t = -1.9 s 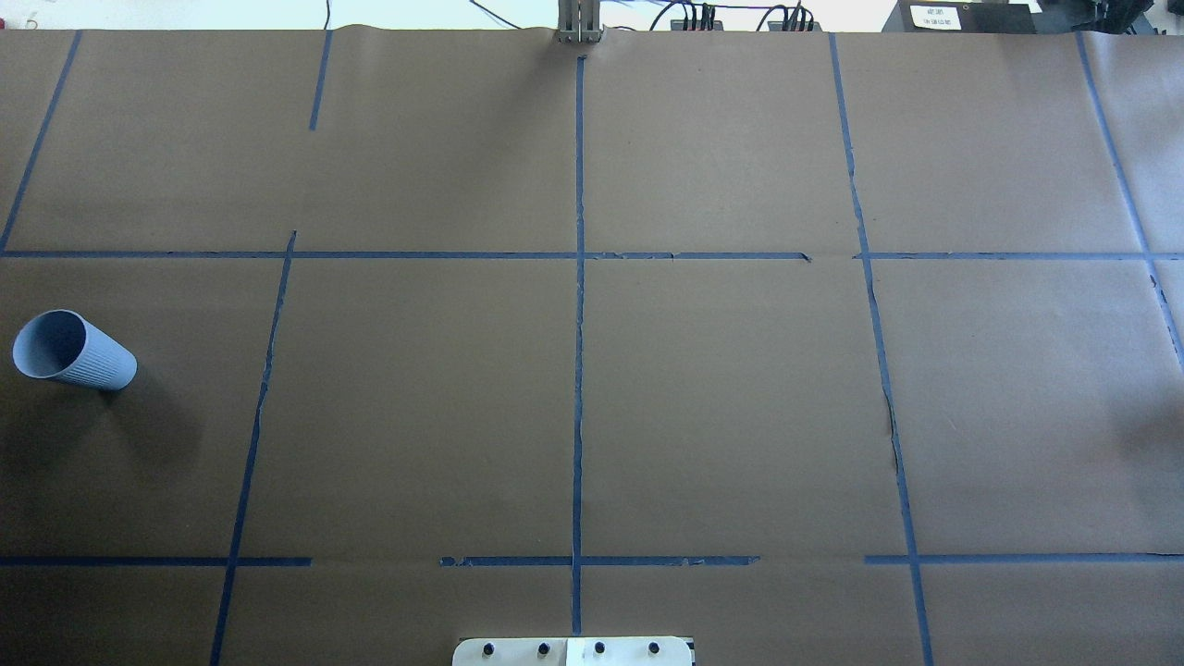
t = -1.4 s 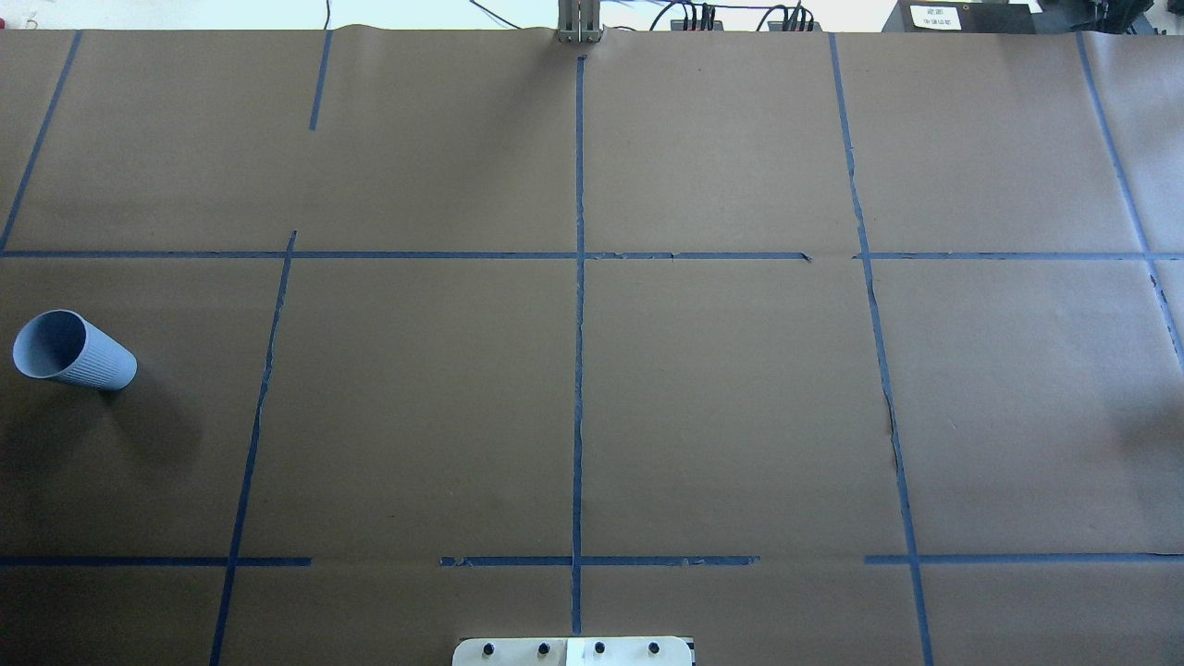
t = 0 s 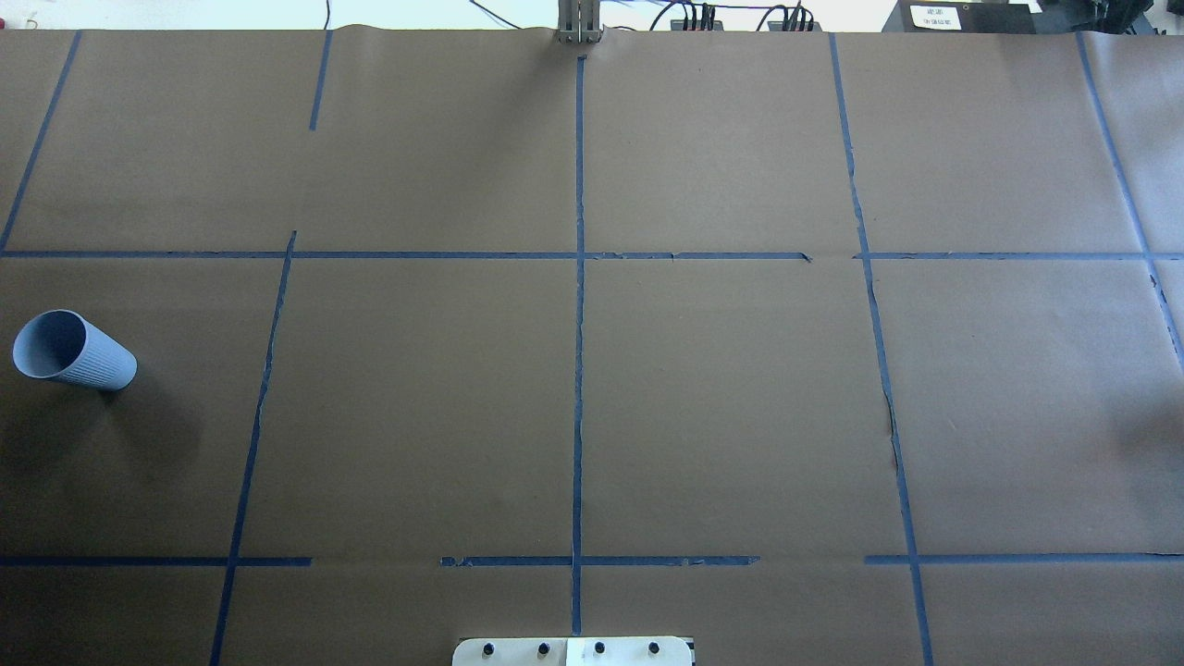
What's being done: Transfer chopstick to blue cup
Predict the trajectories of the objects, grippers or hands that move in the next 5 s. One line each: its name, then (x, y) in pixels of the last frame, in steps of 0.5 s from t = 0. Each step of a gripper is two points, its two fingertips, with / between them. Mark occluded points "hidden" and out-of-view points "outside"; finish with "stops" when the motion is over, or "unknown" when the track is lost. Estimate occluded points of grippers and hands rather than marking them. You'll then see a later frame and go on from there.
blue cup: (74, 350) (74, 350) (74, 350) (74, 350) (74, 350) (83, 345) (112, 329) (269, 296) (402, 324) (529, 340) (581, 344)
robot's left gripper: outside outside outside/(41, 324) outside/(66, 351) (4, 363)/(69, 360) (37, 358)/(52, 357) (72, 341)/(76, 341) (216, 285)/(220, 285) (429, 355)/(433, 354) (541, 351)/(544, 350) (553, 360)/(556, 358)

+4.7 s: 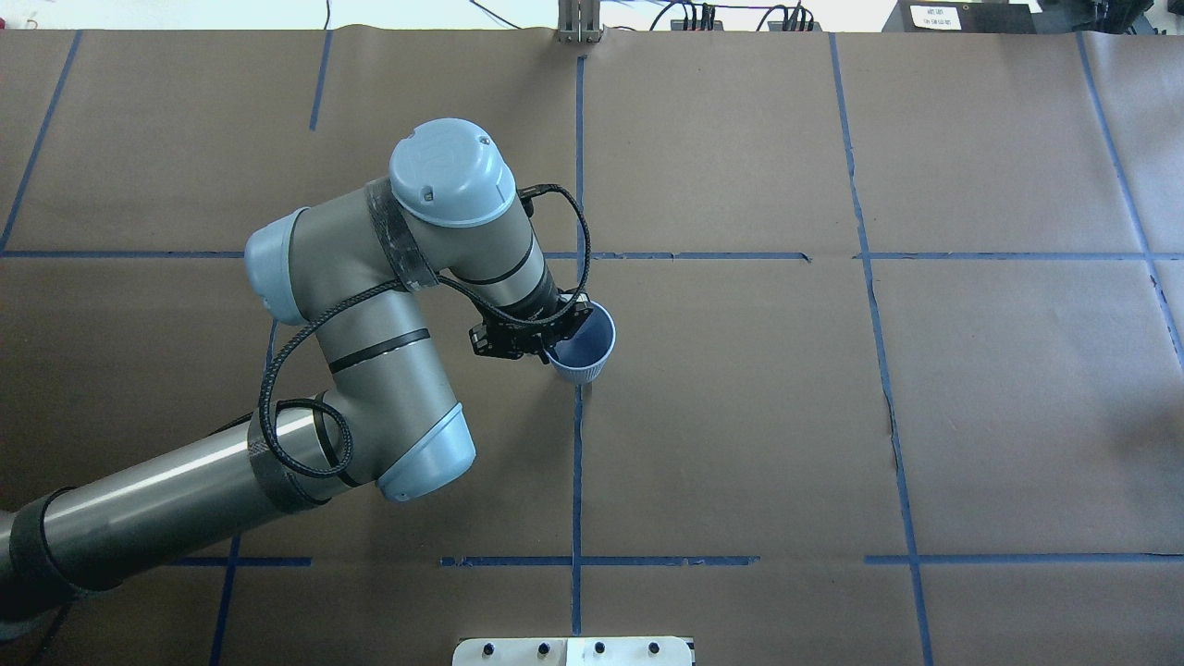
robot's left gripper: (549, 356)/(552, 354) (554, 360)/(559, 358) (531, 364)/(571, 350) (498, 350)/(569, 322) (402, 336)/(482, 300) (269, 300)/(361, 268) (134, 245)/(236, 227) (40, 217)/(146, 204) (30, 213)/(136, 201) stops

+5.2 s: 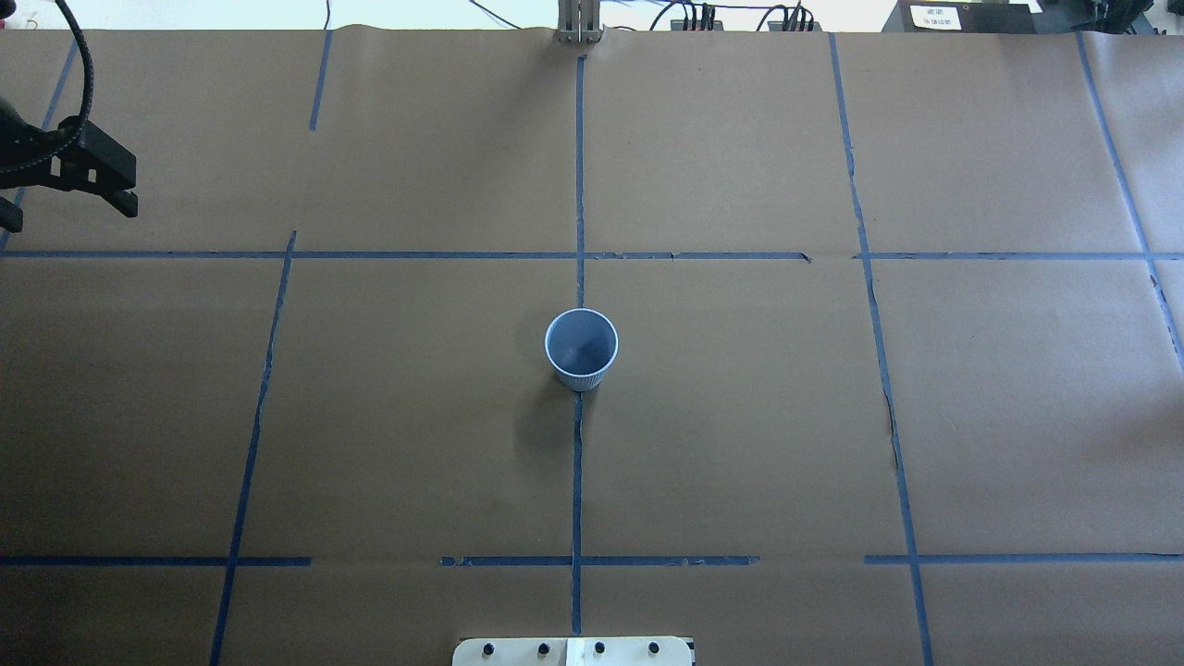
pink chopstick: hidden hidden hidden hidden hidden hidden (734, 160) (603, 229) (578, 276) (582, 302) (585, 303)
robot's left gripper: (25, 221)/(130, 208) (27, 222)/(133, 208) (26, 222)/(133, 208) (9, 230)/(116, 219) outside/(41, 218) outside outside outside stops
robot's right gripper: outside outside outside outside outside outside (713, 73)/(722, 75) (592, 145)/(601, 146) (569, 182)/(577, 182) (551, 196)/(601, 200) (589, 166)/(682, 169)

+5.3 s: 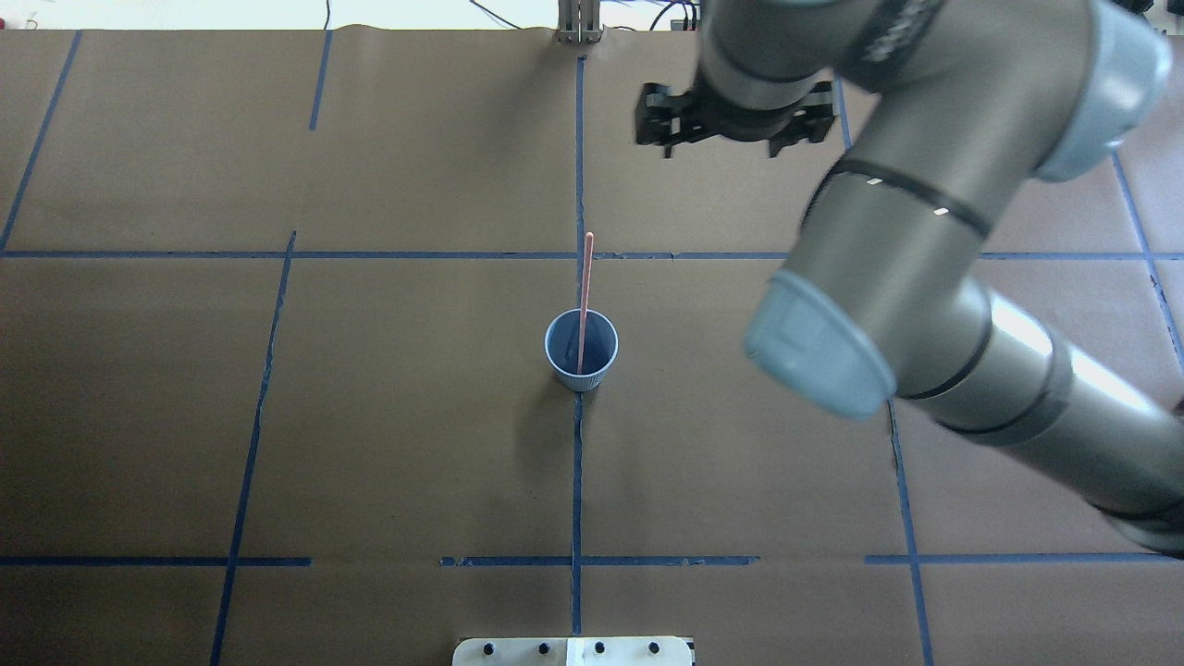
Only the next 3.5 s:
robot's right gripper: (710, 145)/(804, 142) (988, 135)/(1076, 116) (1178, 184)/outside outside outside outside outside outside

